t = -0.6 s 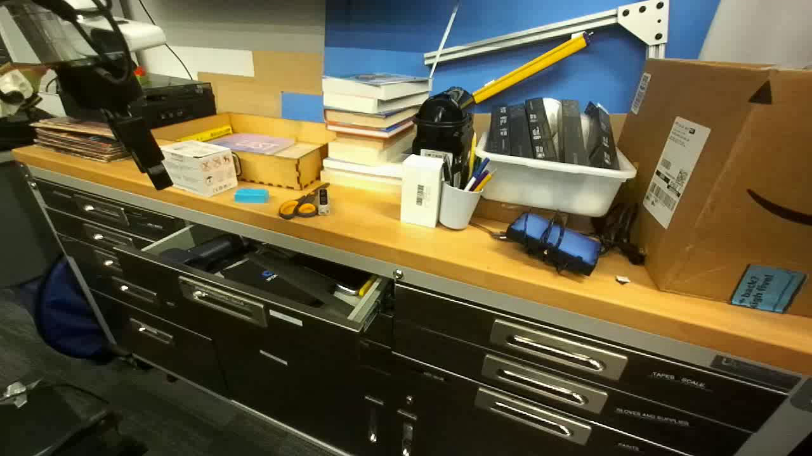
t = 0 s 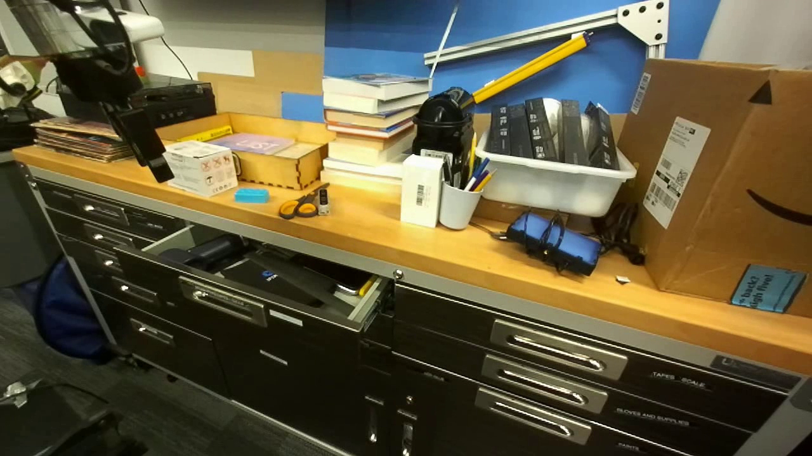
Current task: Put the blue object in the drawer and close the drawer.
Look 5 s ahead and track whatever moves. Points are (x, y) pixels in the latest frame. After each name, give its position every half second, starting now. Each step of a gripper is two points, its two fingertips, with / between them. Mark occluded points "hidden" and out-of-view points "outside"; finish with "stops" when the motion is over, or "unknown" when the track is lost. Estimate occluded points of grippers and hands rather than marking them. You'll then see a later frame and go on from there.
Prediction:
blue toy block: (251, 195) (251, 195) (251, 195) (251, 195) (243, 197) (230, 200) (206, 227) (223, 250) (251, 266) stops
gripper: (168, 178)/(151, 165) (227, 176)/(190, 167) (253, 180)/(213, 176) (266, 190)/(229, 187) (270, 198)/(235, 194) (255, 201)/(228, 197) (215, 233)/(189, 228) (246, 254)/(228, 243) (234, 264)/(211, 246) (186, 301)/(159, 280) (218, 314)/(200, 294)

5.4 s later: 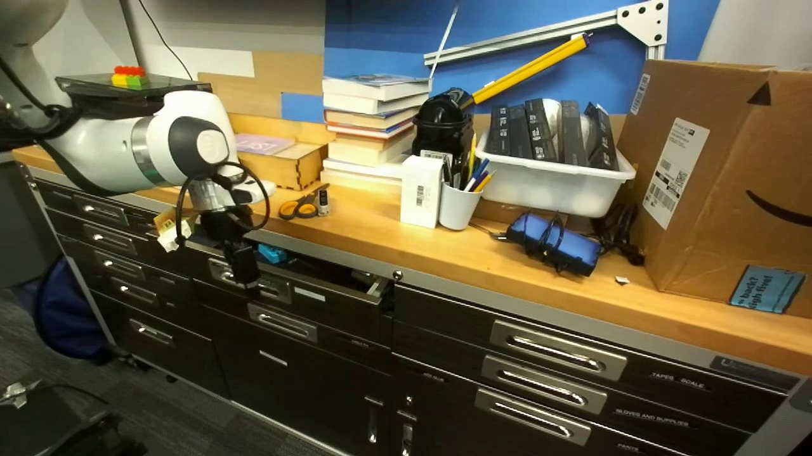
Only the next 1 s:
black drawer with metal handle: (275, 272) (290, 263) (291, 262)
gripper: (254, 296)/(241, 281) (272, 269)/(262, 260) (228, 254)/(215, 241)

